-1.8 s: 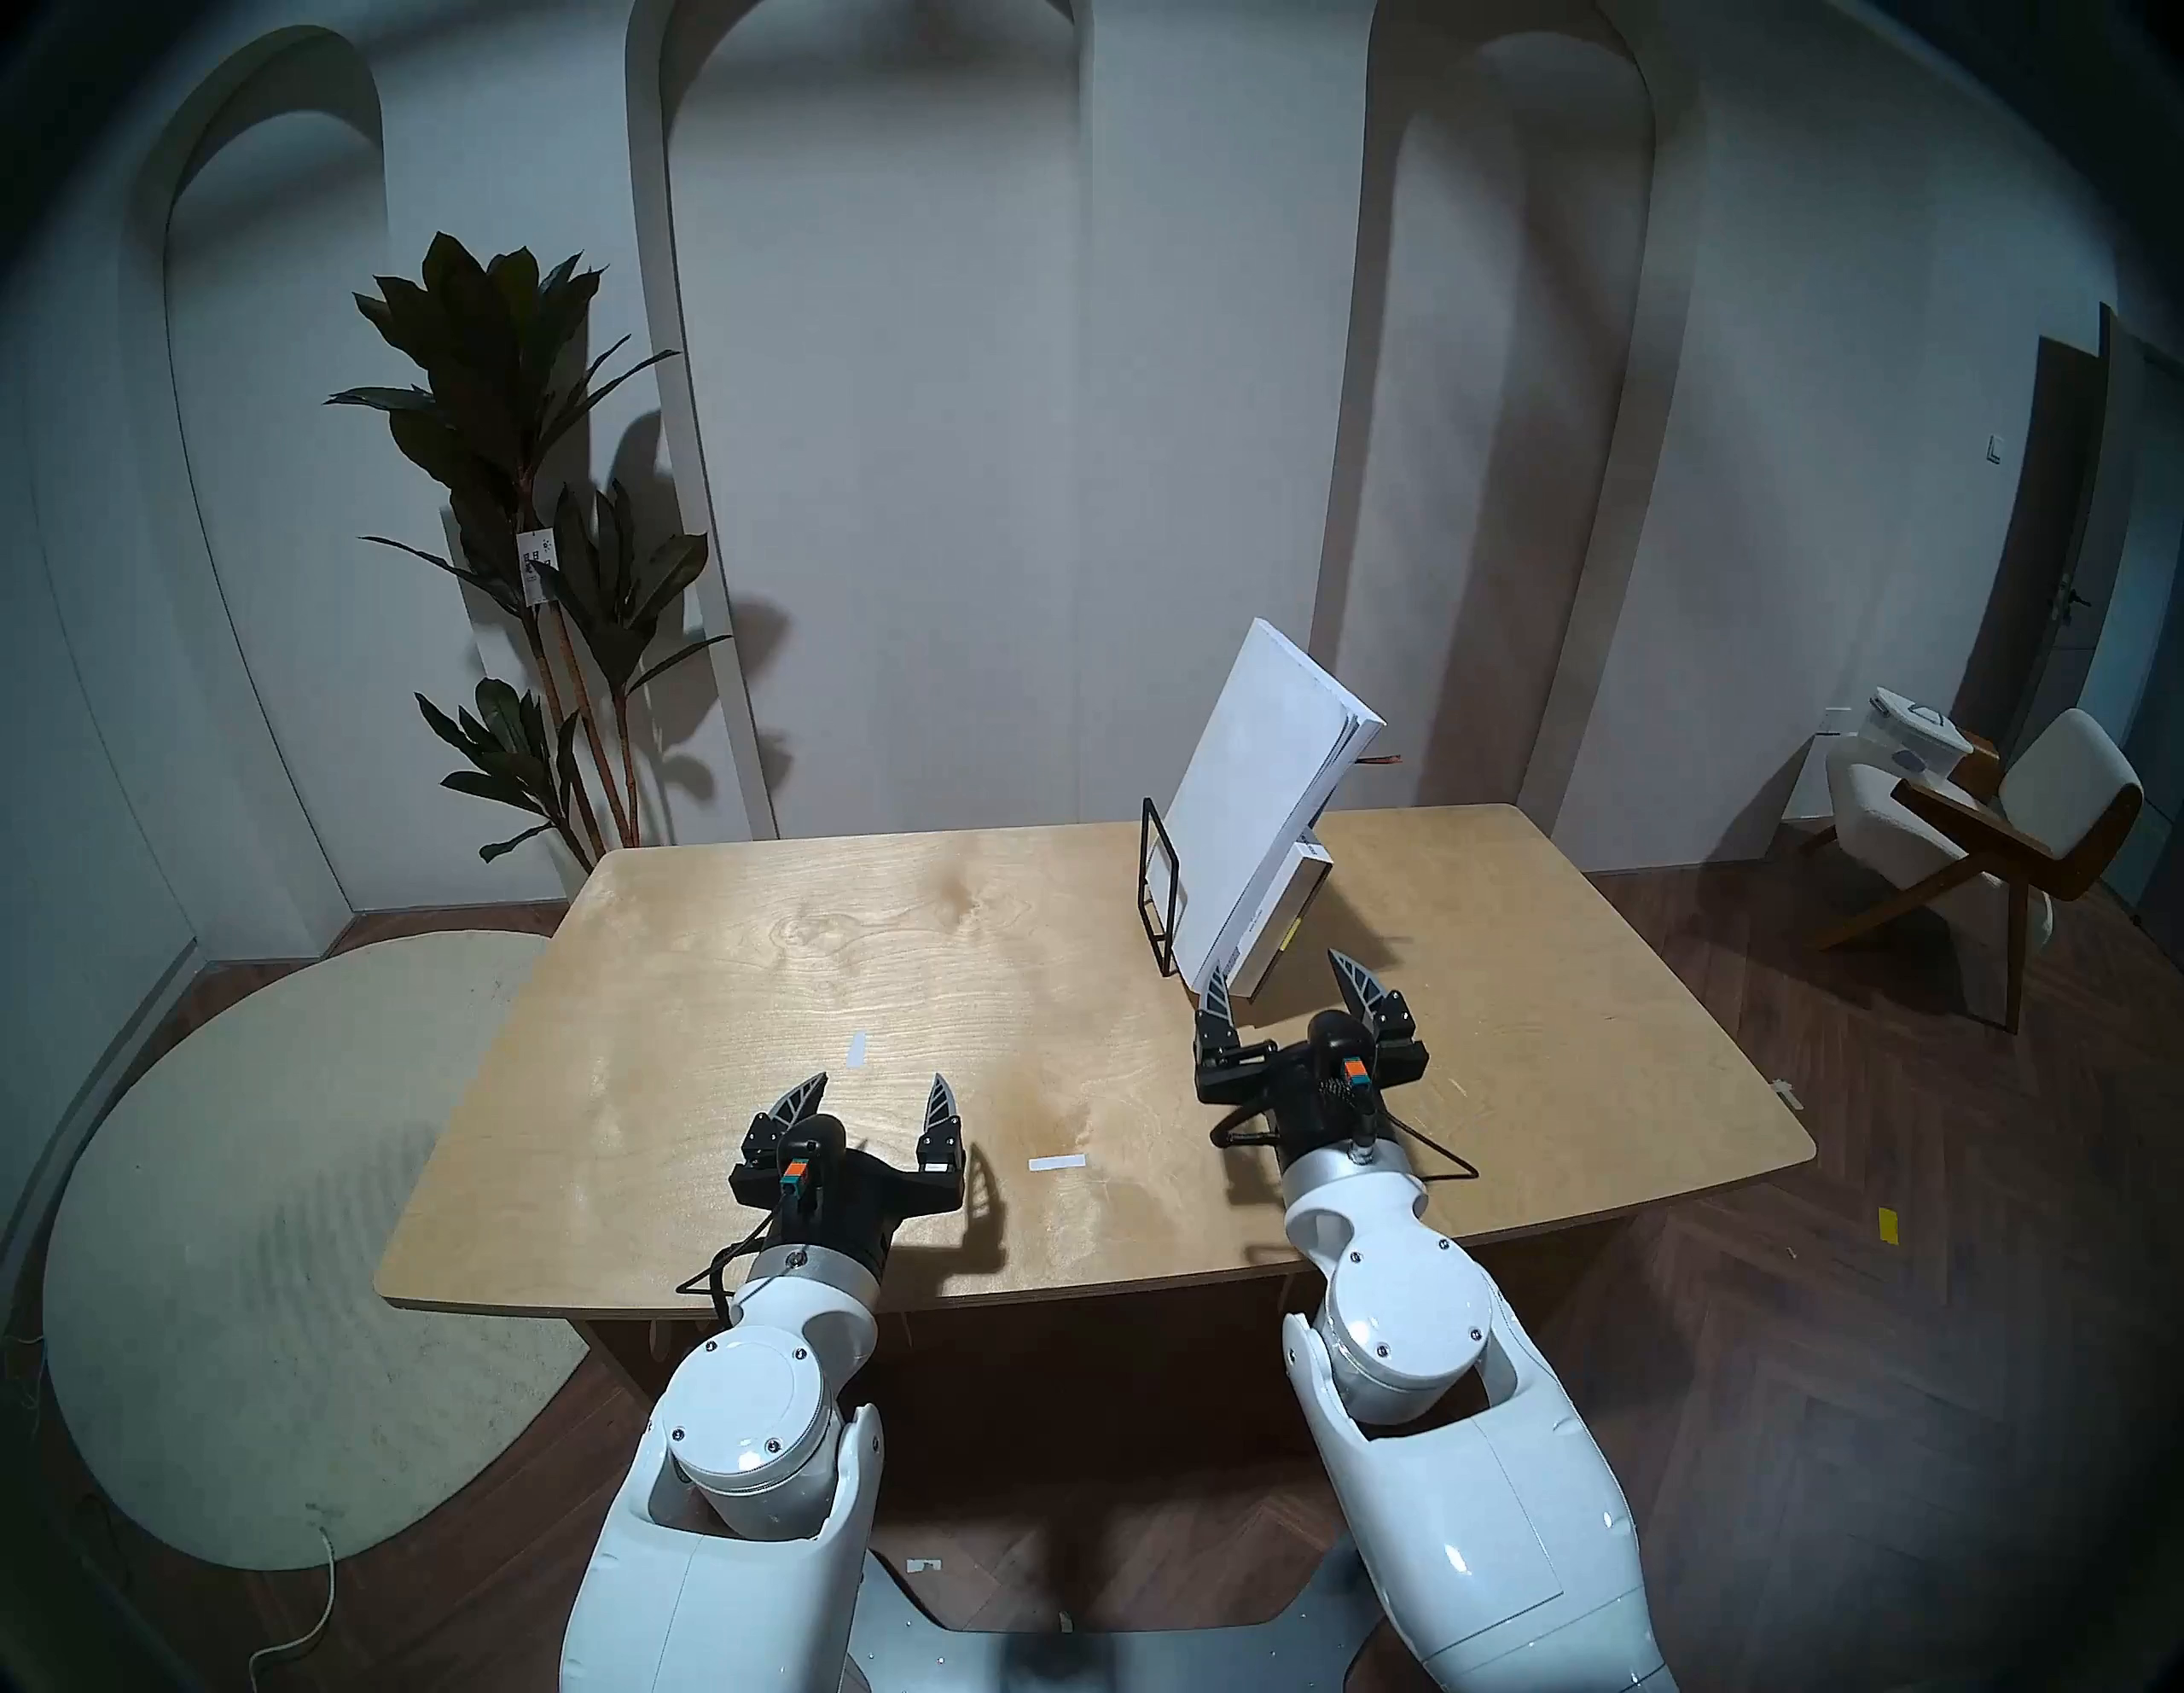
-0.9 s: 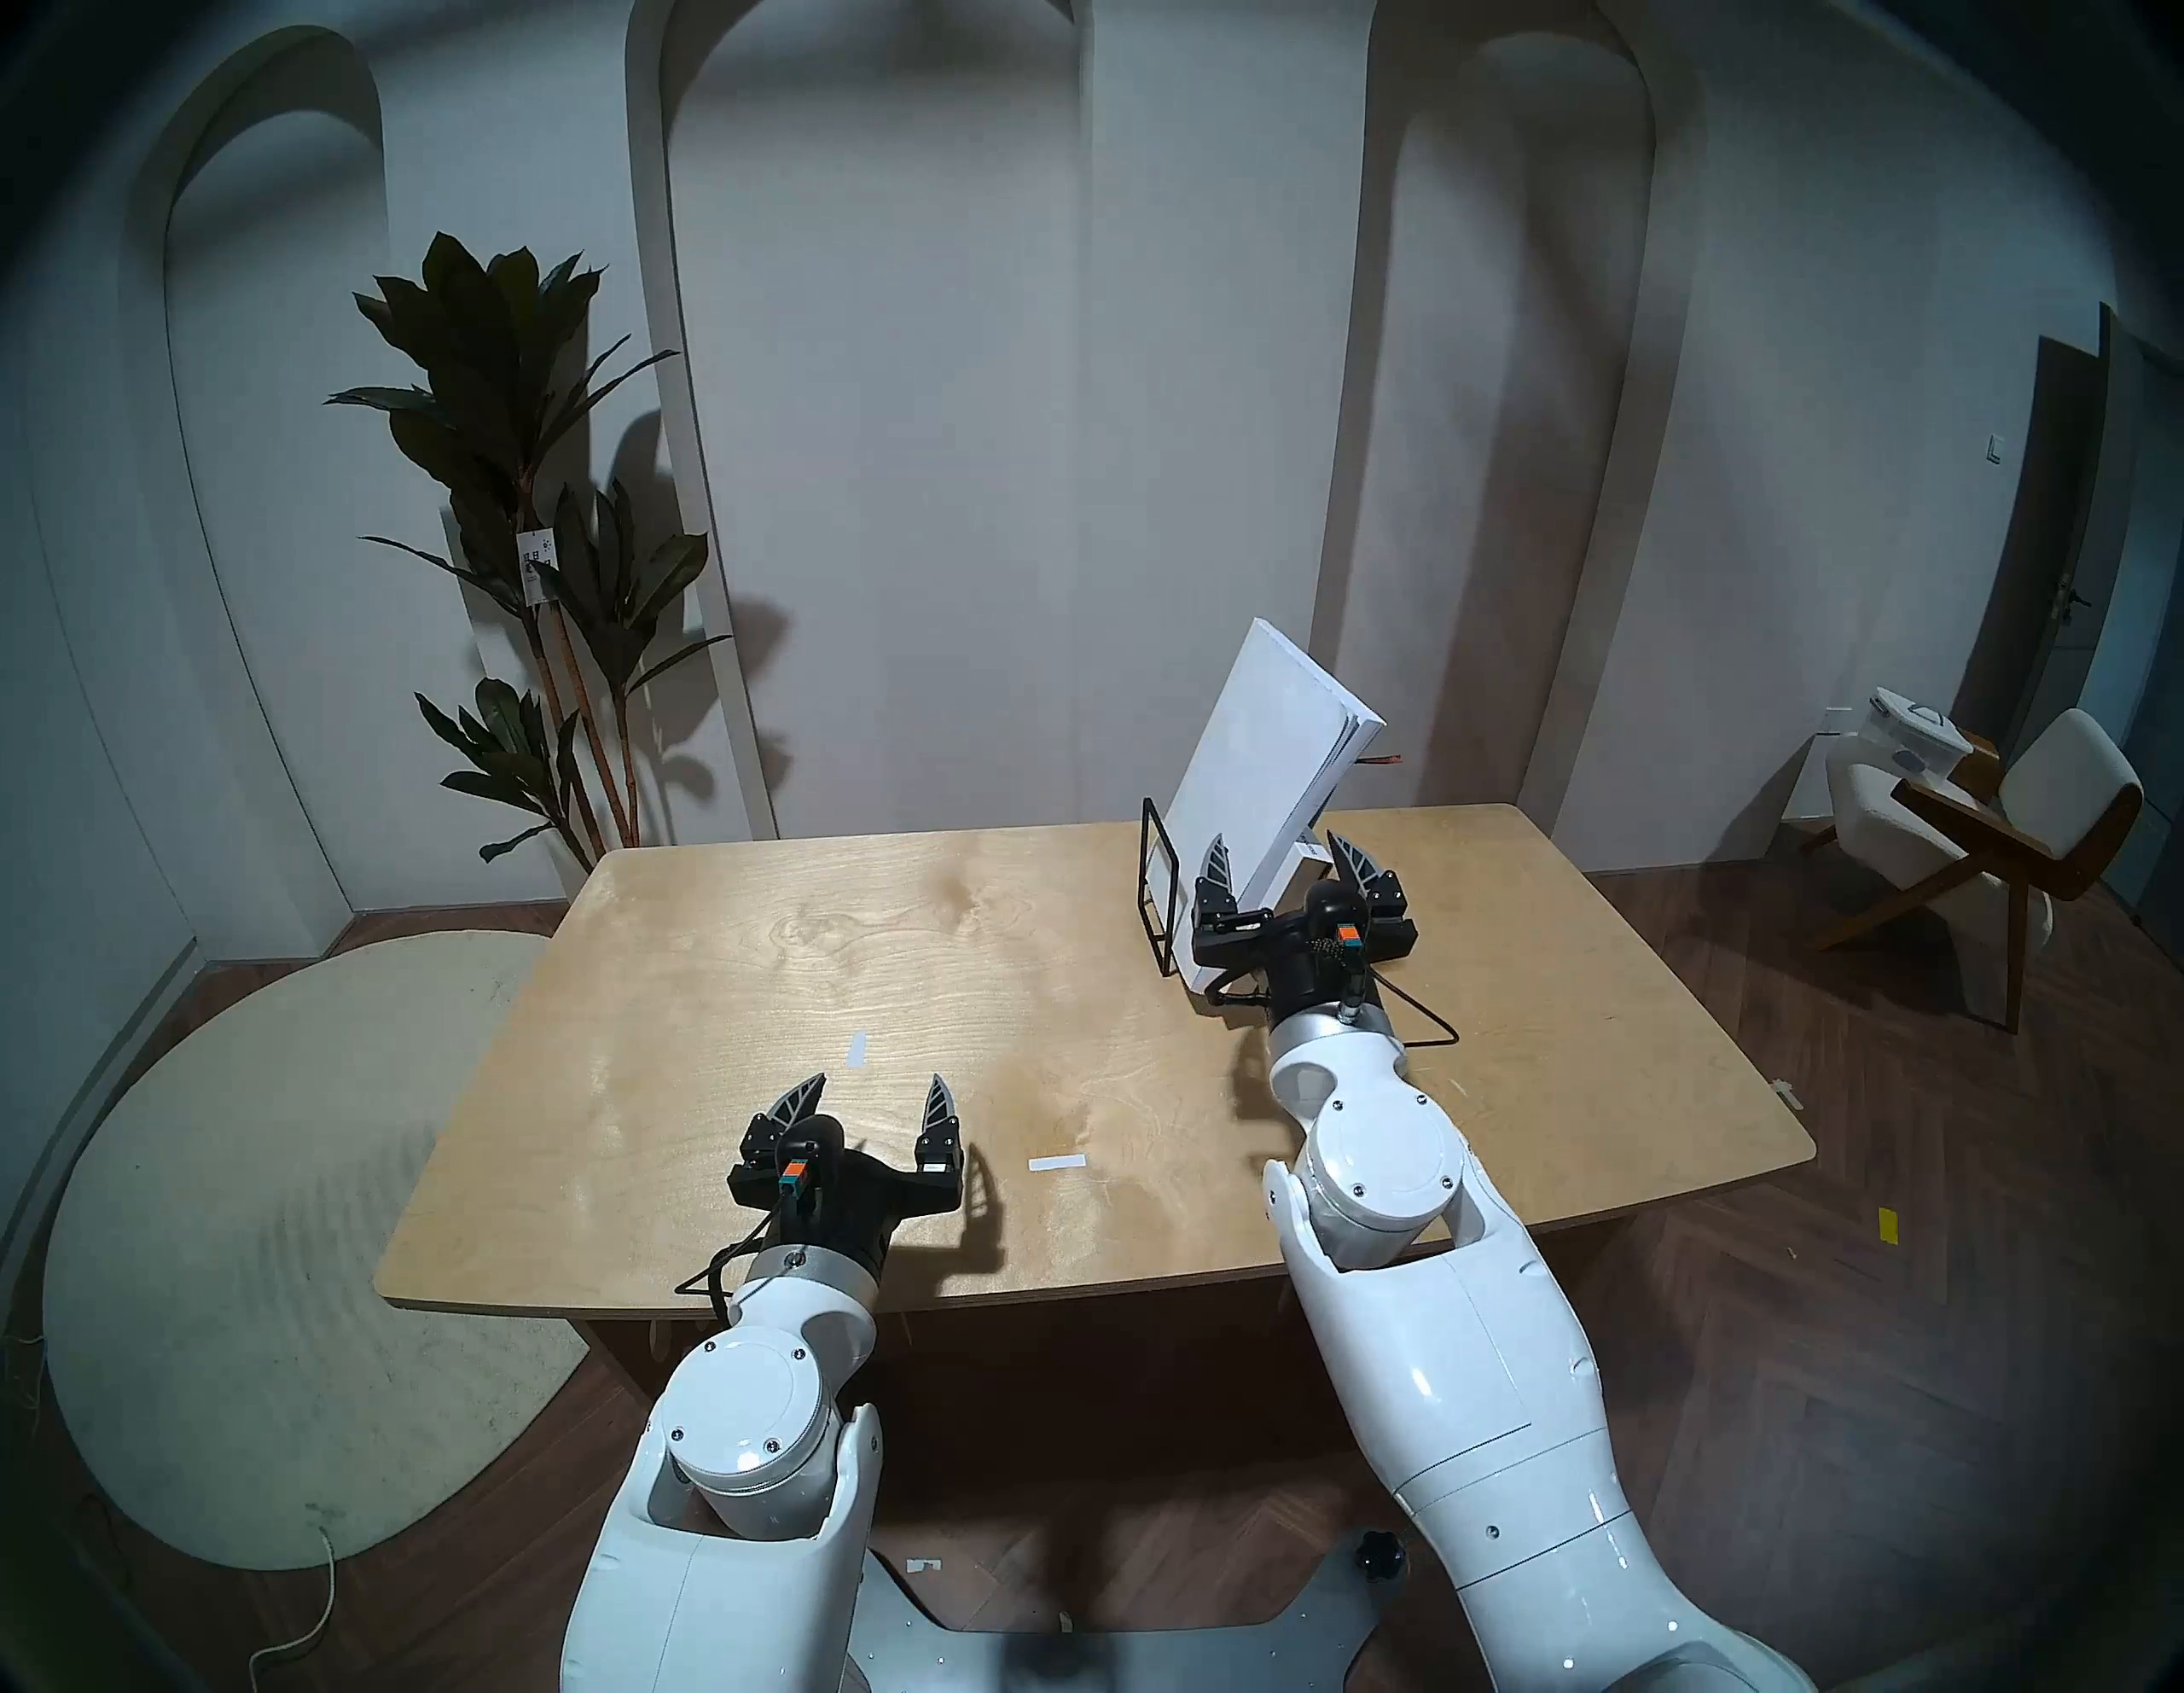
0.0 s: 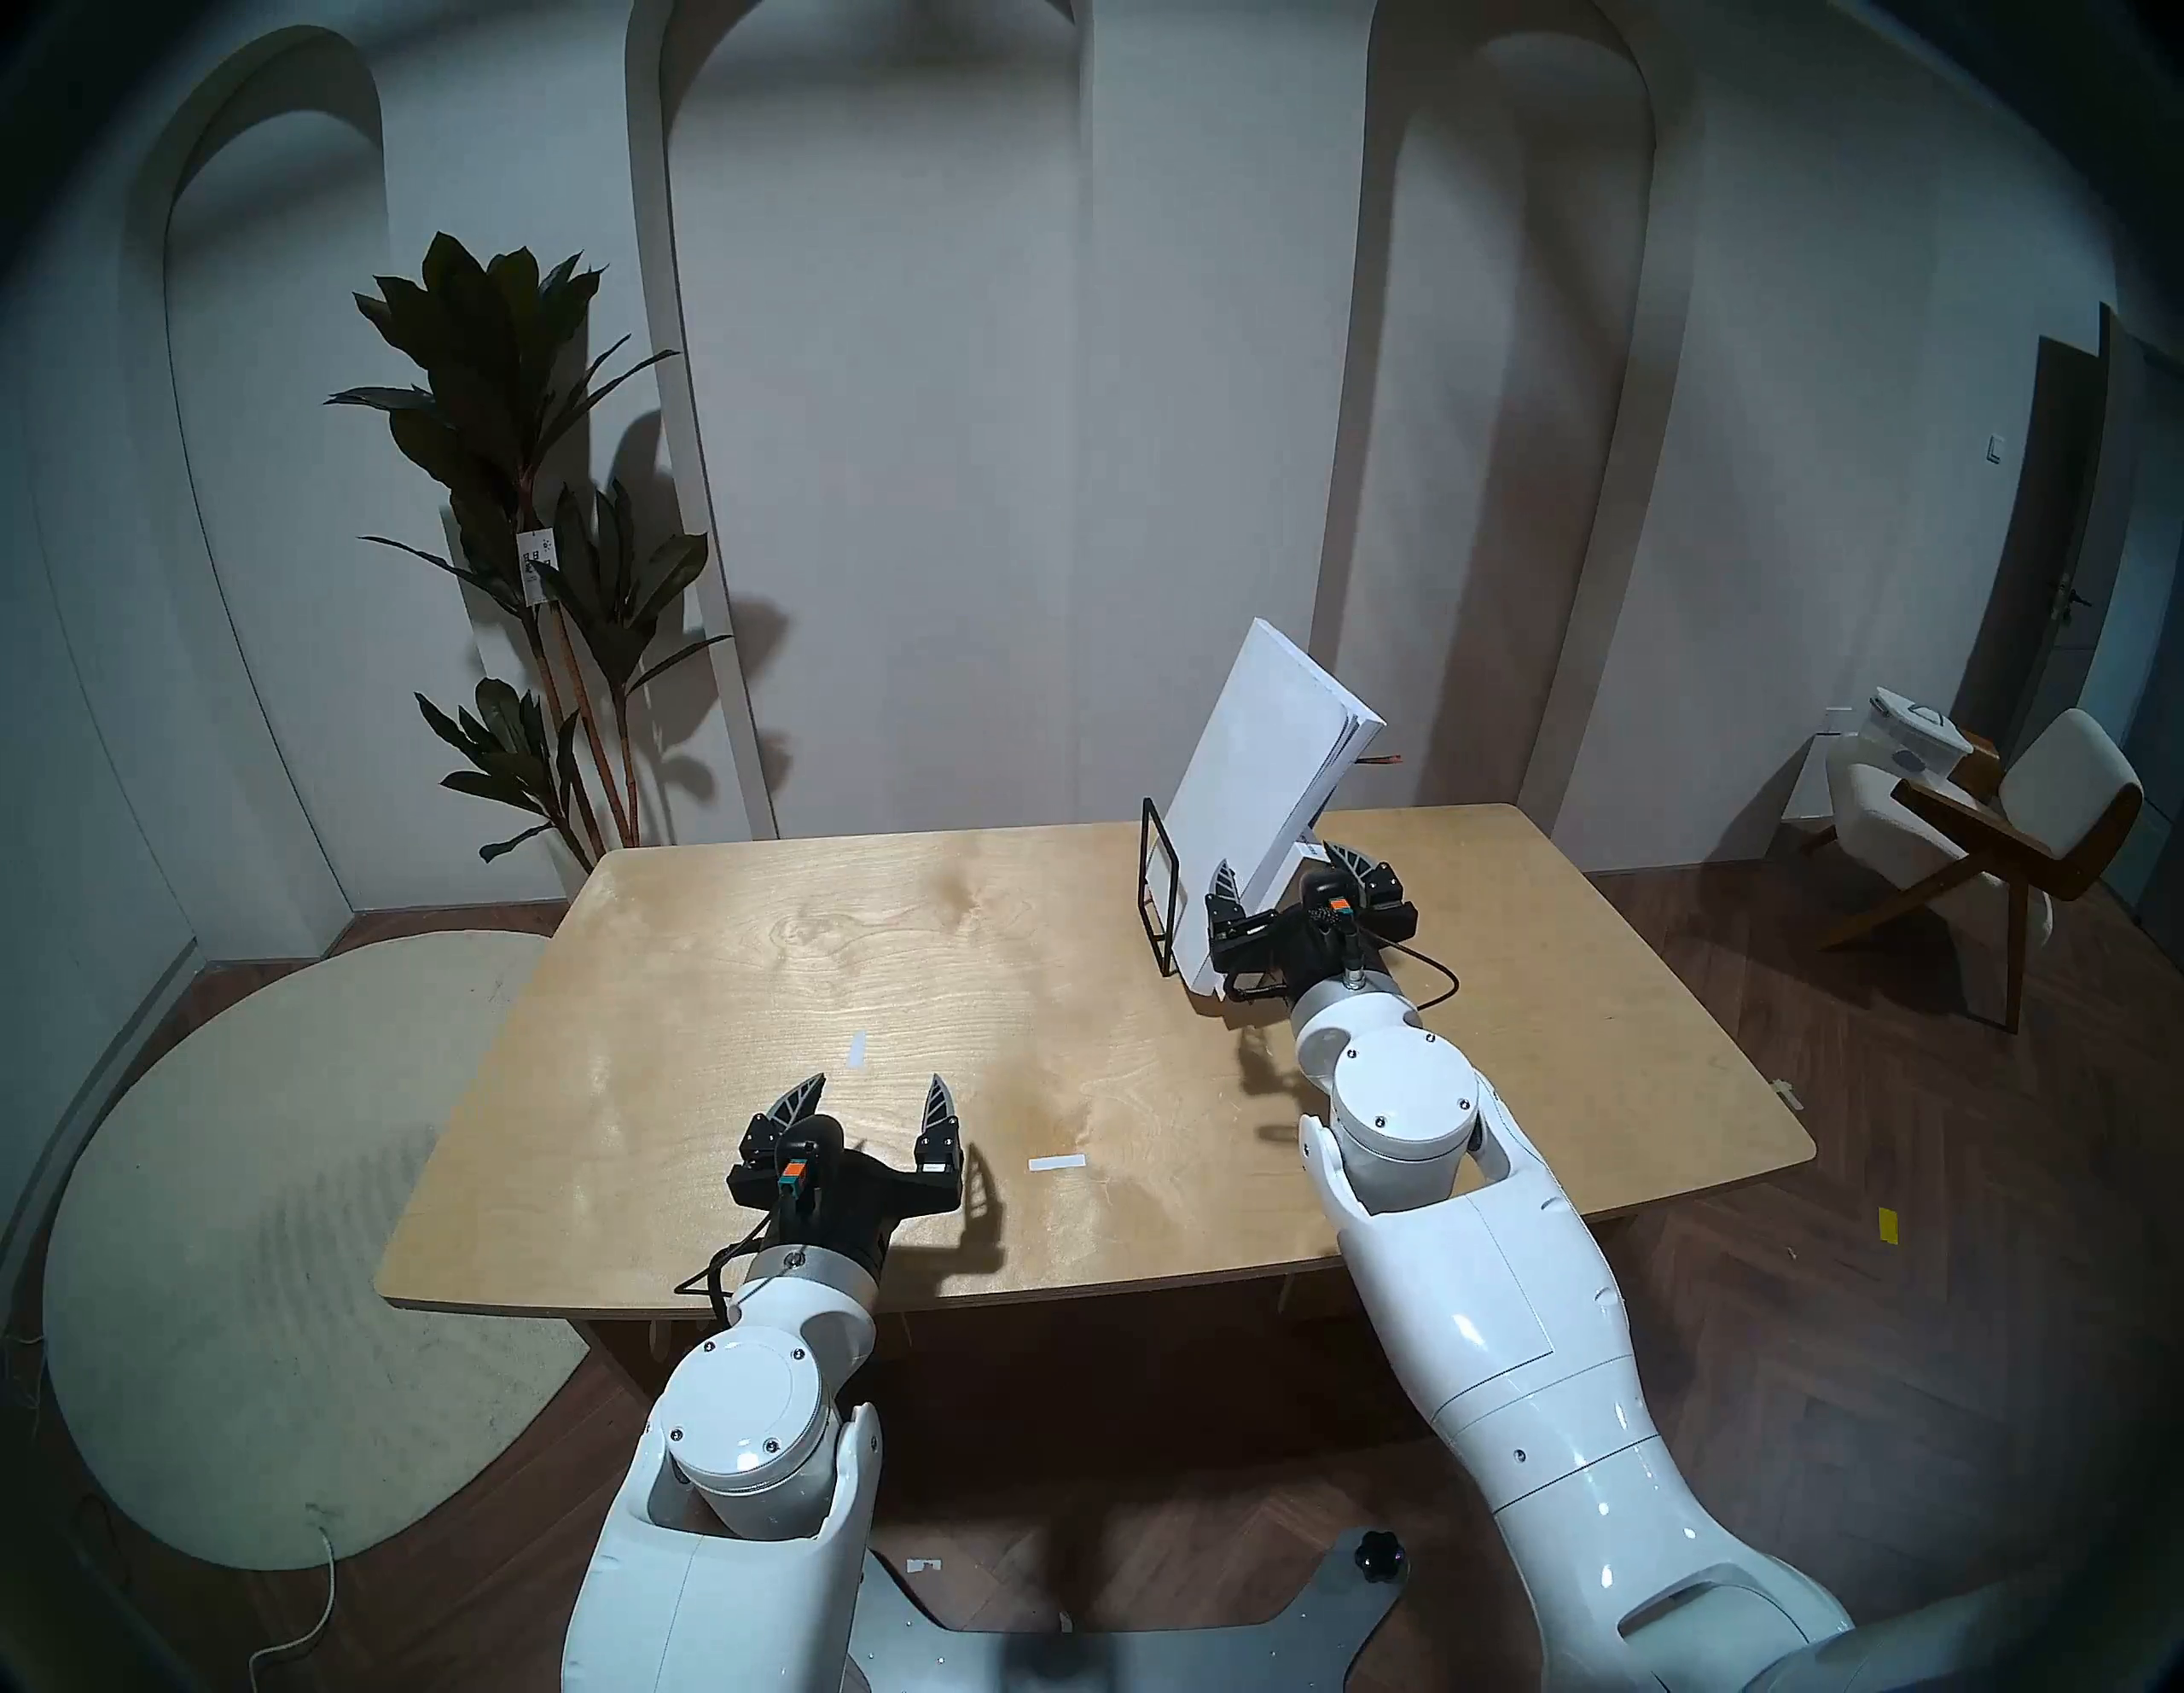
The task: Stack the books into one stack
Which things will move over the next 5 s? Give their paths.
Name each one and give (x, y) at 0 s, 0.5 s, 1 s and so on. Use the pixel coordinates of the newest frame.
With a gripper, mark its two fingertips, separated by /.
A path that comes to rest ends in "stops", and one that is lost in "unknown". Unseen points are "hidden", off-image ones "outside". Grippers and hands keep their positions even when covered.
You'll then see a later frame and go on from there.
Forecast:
large white booklet: (1263, 799) (1263, 799) (1263, 799) (1271, 801) (1273, 802) (1273, 802) (1284, 802) (1293, 801) (1284, 797) (1257, 789) (1233, 757)
black wire book rack: (1215, 891) (1215, 891) (1215, 891) (1220, 894) (1222, 894) (1222, 894) (1239, 890) (1254, 887) stops
robot's right gripper: (1308, 844)/(1214, 861) (1311, 832)/(1210, 839) (1337, 796)/(1239, 801) (1322, 826)/(1234, 846) (1348, 796)/(1252, 804) (1322, 785)/(1230, 805) (1323, 774)/(1234, 797) (1320, 785)/(1308, 786) (1296, 759)/(1284, 760) (1265, 740)/(1253, 742) (1235, 722)/(1223, 724)

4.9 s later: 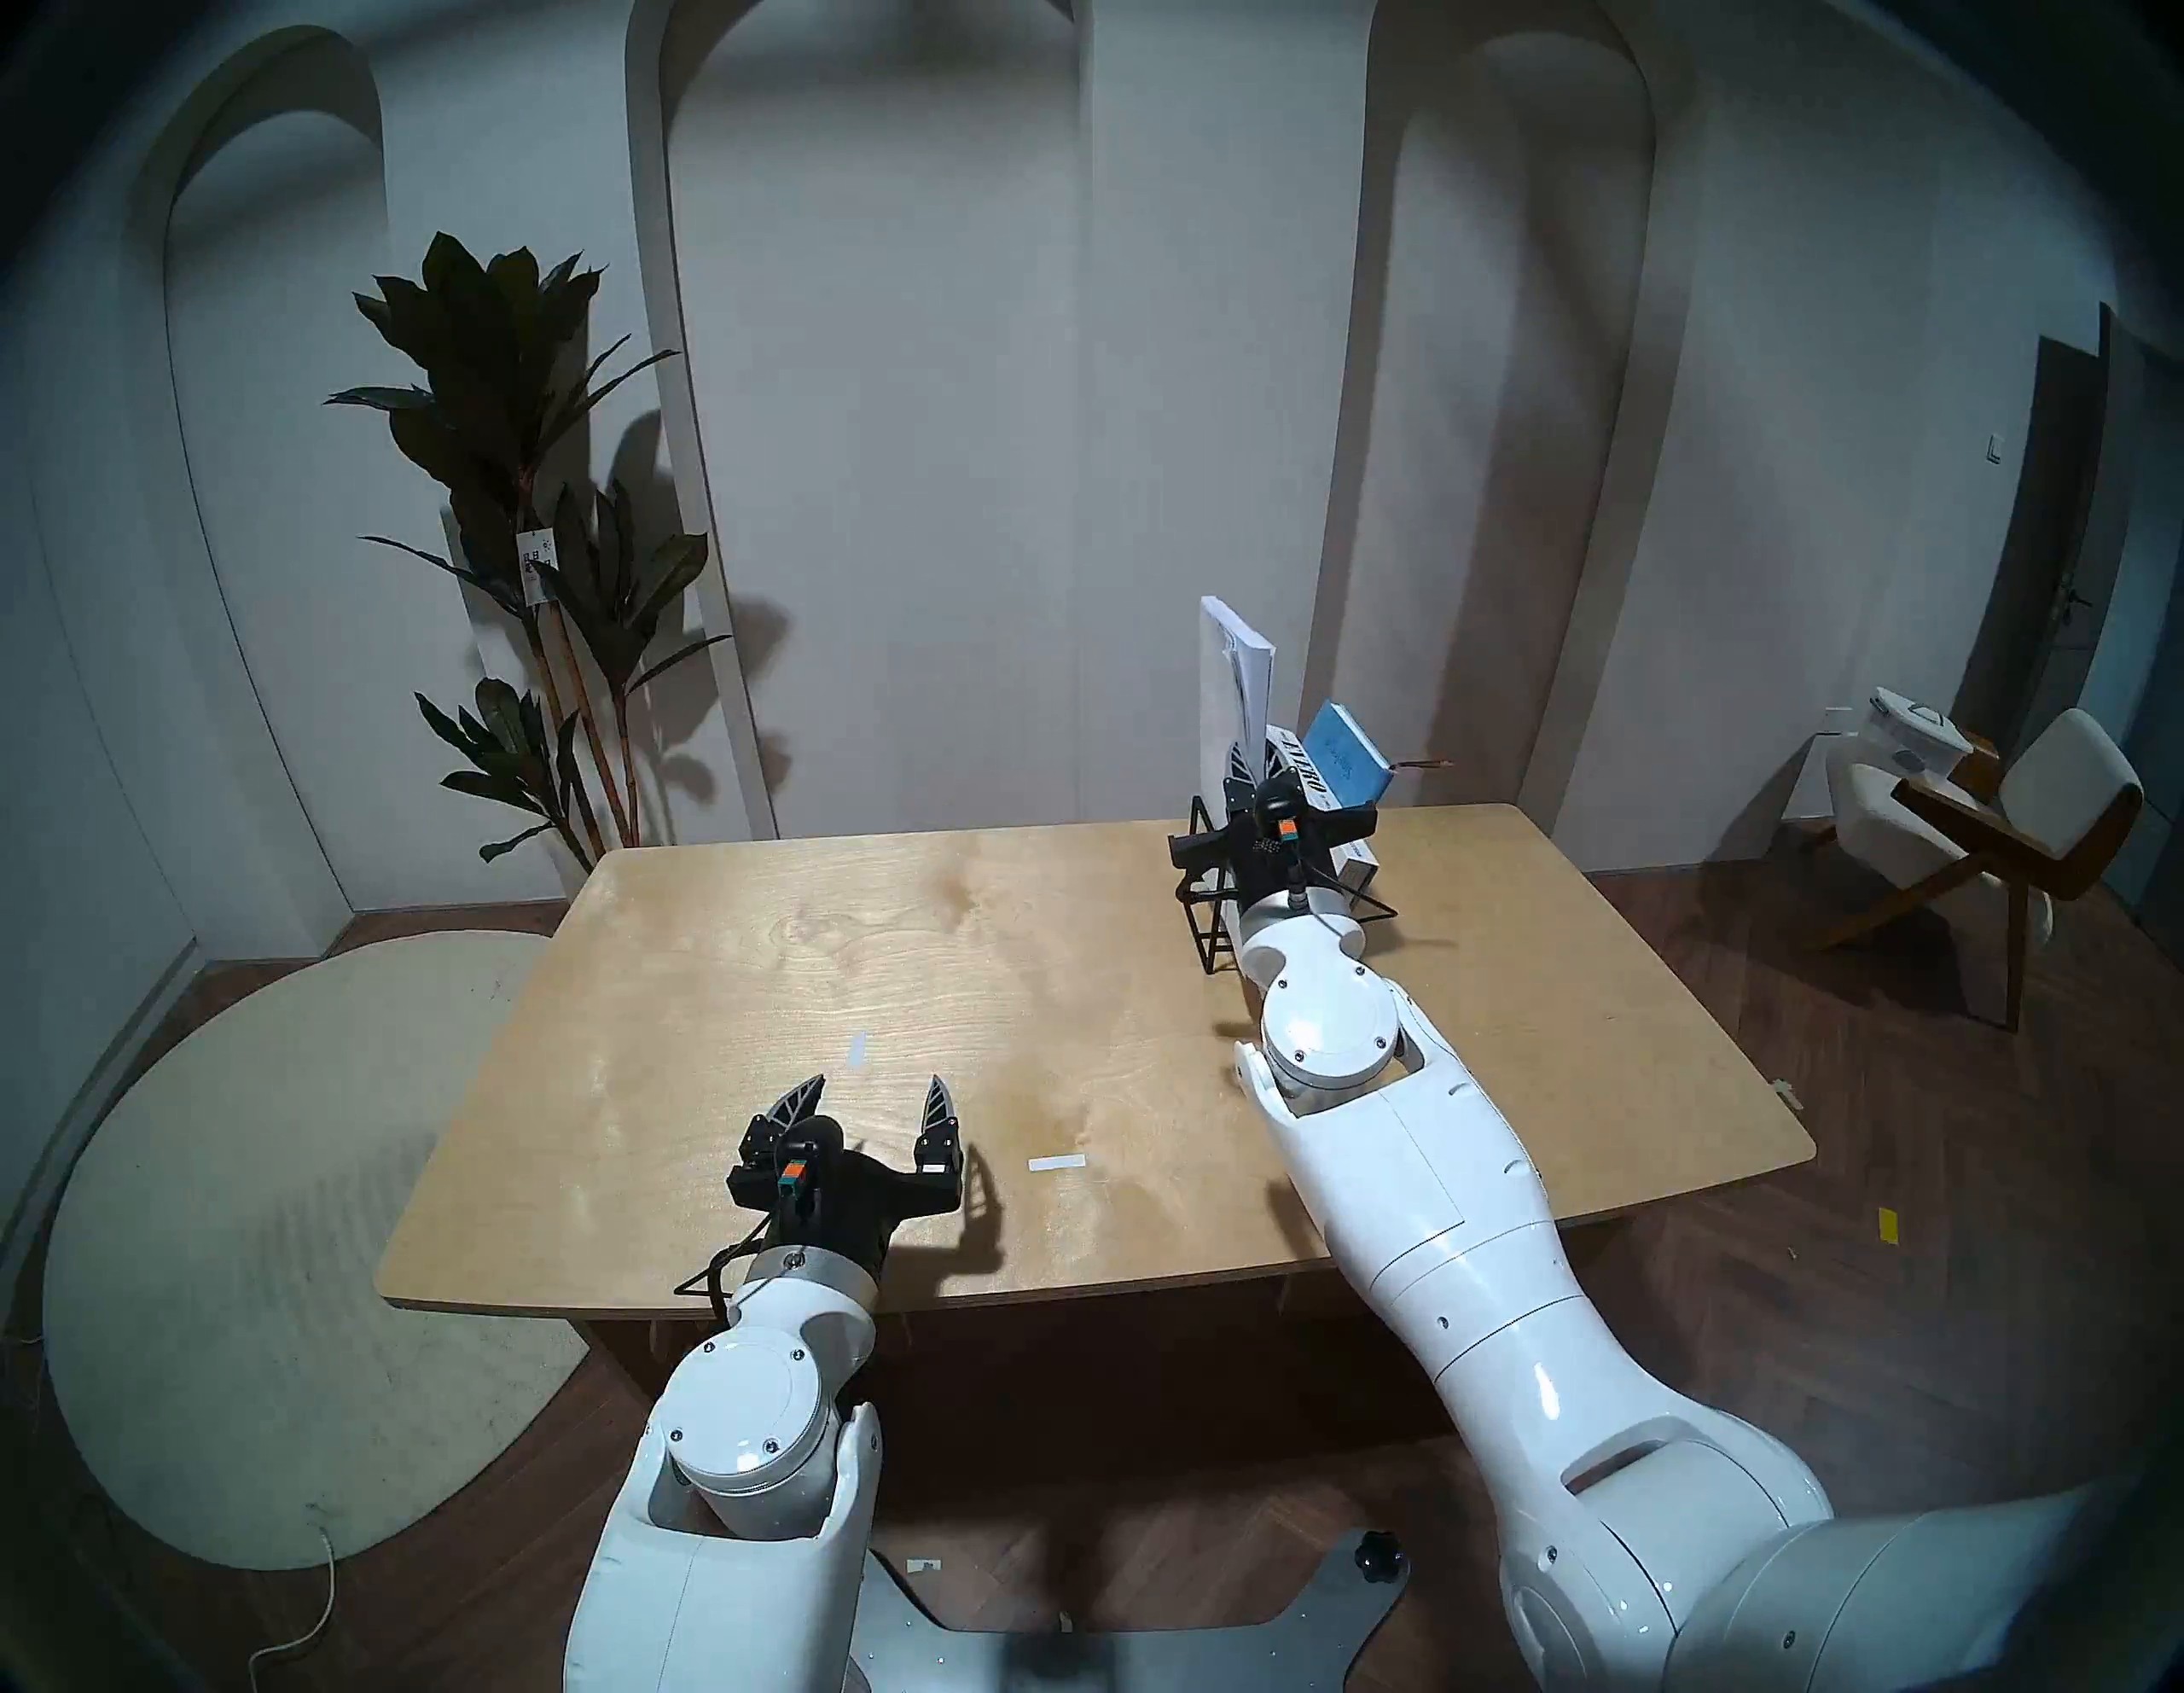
large white booklet: (1235, 778) (1224, 673) (1138, 707) (1062, 777) (1088, 849) (1071, 898) (1071, 943) (1061, 963) stops
robot's right gripper: (1236, 733)/(1223, 736) (1227, 655)/(1214, 658) (1113, 609)/(1098, 616) (1077, 730)/(1068, 739) (1076, 816)/(1069, 826) (1027, 884)/(1022, 894) (1002, 944)/(999, 953) (988, 944)/(975, 973) (969, 920)/(909, 993) (1022, 802)/(942, 858) (1105, 644)/(1004, 687)

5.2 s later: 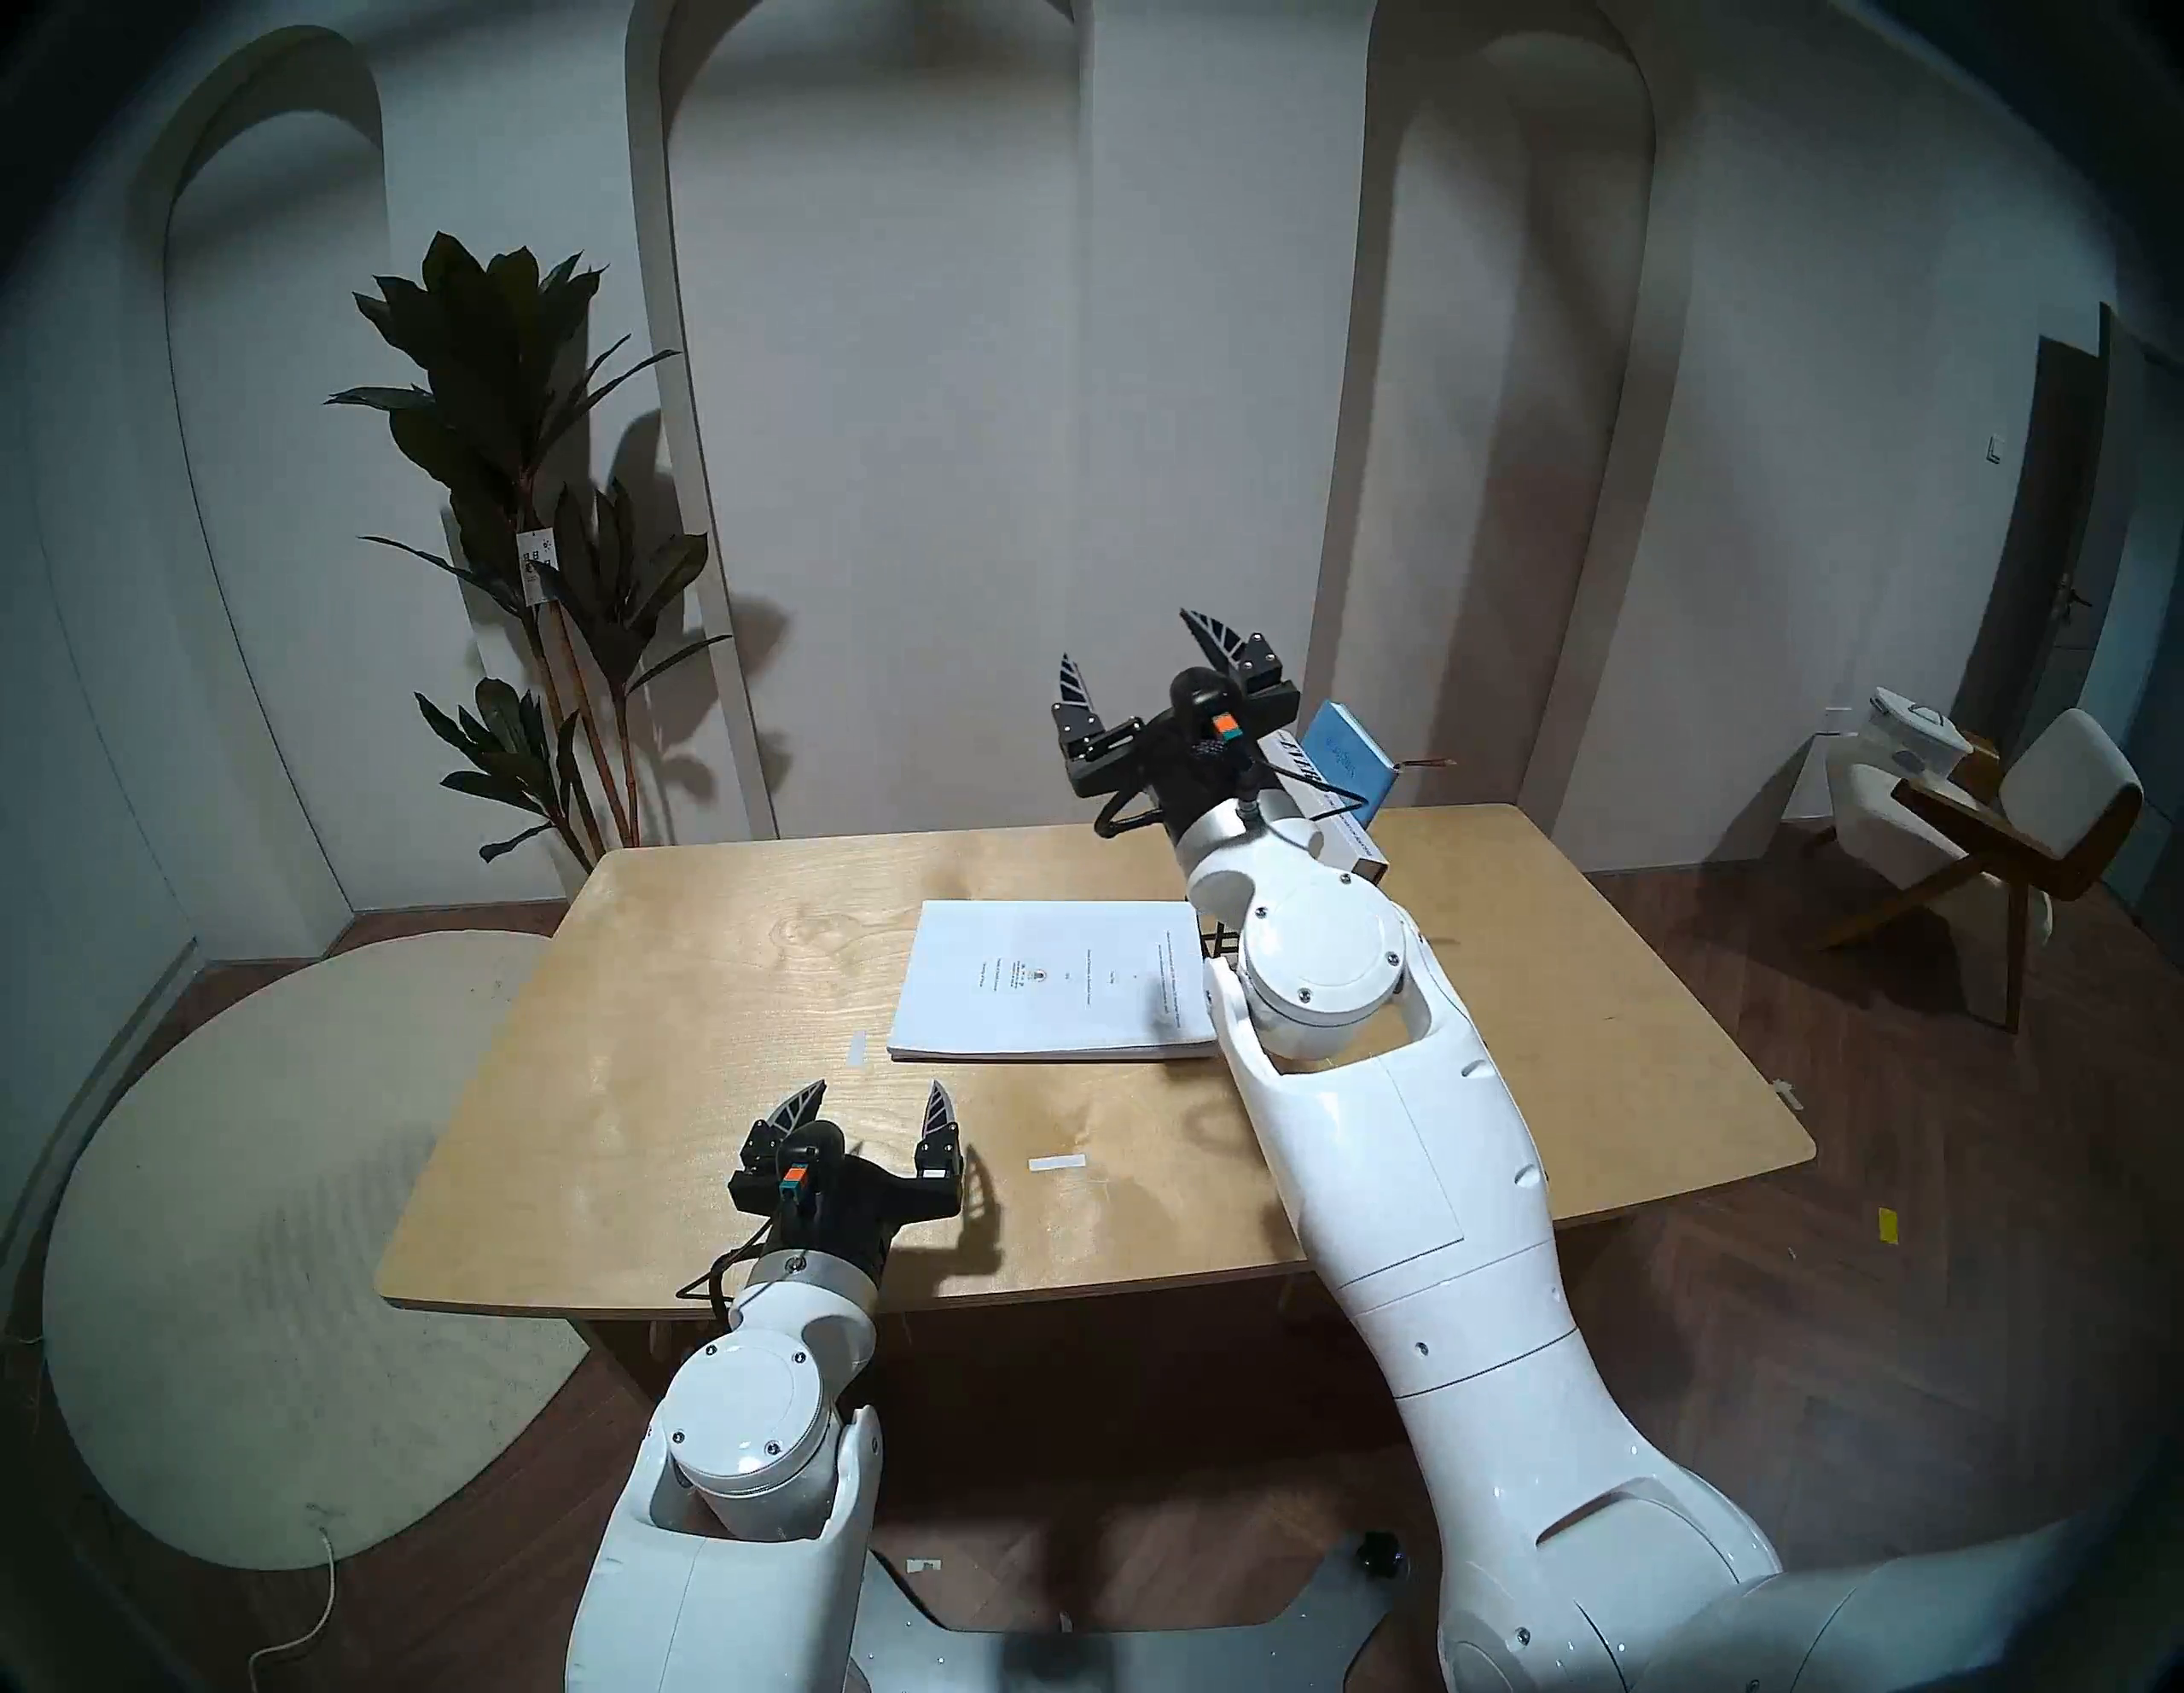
robot's left gripper: (817, 1089)/(922, 1089) (818, 1093)/(923, 1093) (819, 1095)/(923, 1095) (819, 1095)/(923, 1095) (817, 1087)/(922, 1088) (816, 1086)/(922, 1086) (835, 1079)/(939, 1081) (994, 953)/(1100, 972) (1155, 917)/(1264, 955) (1264, 891)/(1374, 942) (1315, 894)/(1420, 946)
robot's right gripper: (1162, 611)/(1054, 649) (1284, 604)/(1163, 631) (1412, 650)/(1278, 662) (1600, 842)/(1477, 819) (1698, 1008)/(1582, 965) (1703, 1005)/(1594, 985) (1674, 967)/(1570, 960) (1670, 955)/(1567, 949) (1669, 954)/(1566, 947) (1664, 971)/(1564, 965) (1634, 977)/(1538, 974)

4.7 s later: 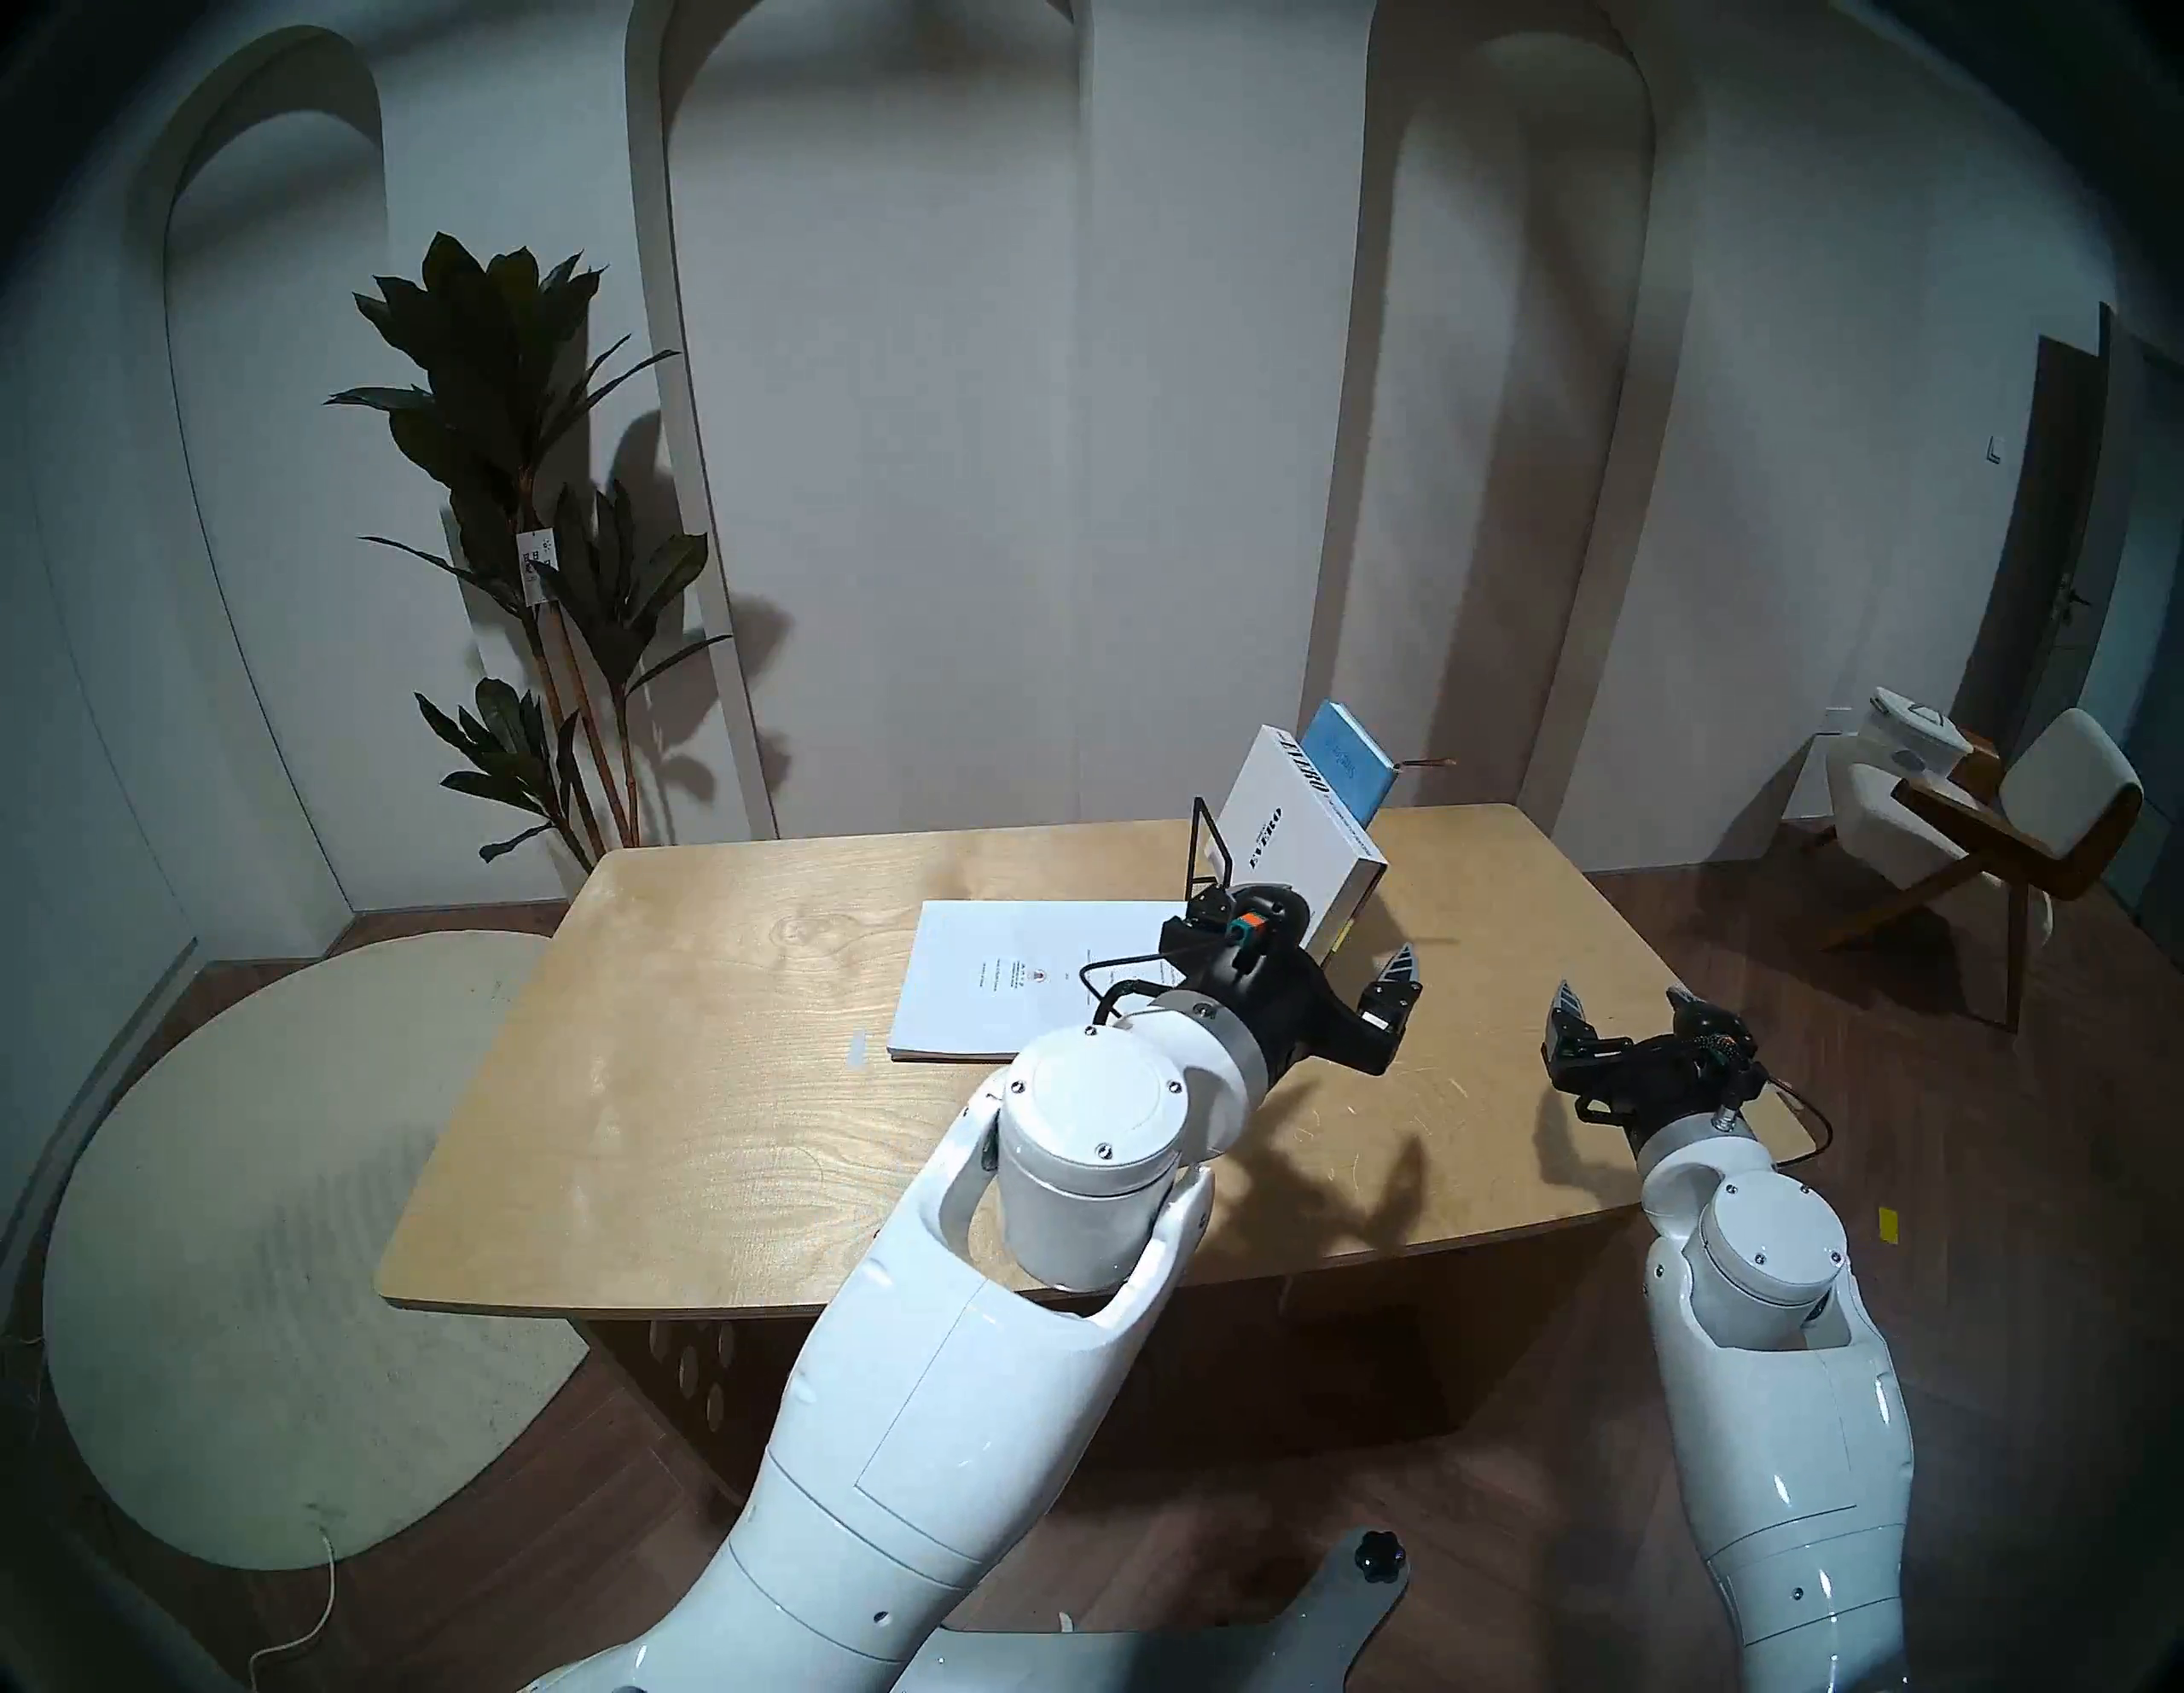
large white booklet: (1054, 976) (1054, 976) (1054, 976) (1054, 976) (1054, 976) (1054, 976) (1053, 976) (1049, 976) (1020, 982) stops
white EVERO book: (1300, 860) (1300, 860) (1300, 860) (1300, 860) (1300, 860) (1300, 860) (1290, 853) (1266, 834) (1217, 810) (1237, 731) (1231, 660)
blue notebook: (1324, 816) (1324, 816) (1324, 816) (1324, 816) (1324, 816) (1324, 816) (1321, 814) (1313, 810) (1268, 804) stops
black wire book rack: (1259, 887) (1259, 887) (1259, 887) (1259, 887) (1259, 887) (1259, 887) (1258, 884) (1254, 877) (1218, 865) stops
robot's left gripper: (1287, 893)/(1395, 945) (1338, 894)/(1441, 946) (1369, 872)/(1469, 919) (1331, 891)/(1423, 934) (1281, 864)/(1372, 894) (1285, 901)/(1377, 914) (1263, 891)/(1343, 897) (1253, 875)/(1276, 879) (1187, 859)/(1208, 866) (1204, 795)/(1226, 799) (1242, 696)/(1265, 703)
robot's right gripper: (1649, 982)/(1550, 977) (1637, 968)/(1541, 965) (1714, 974)/(1617, 966) stops

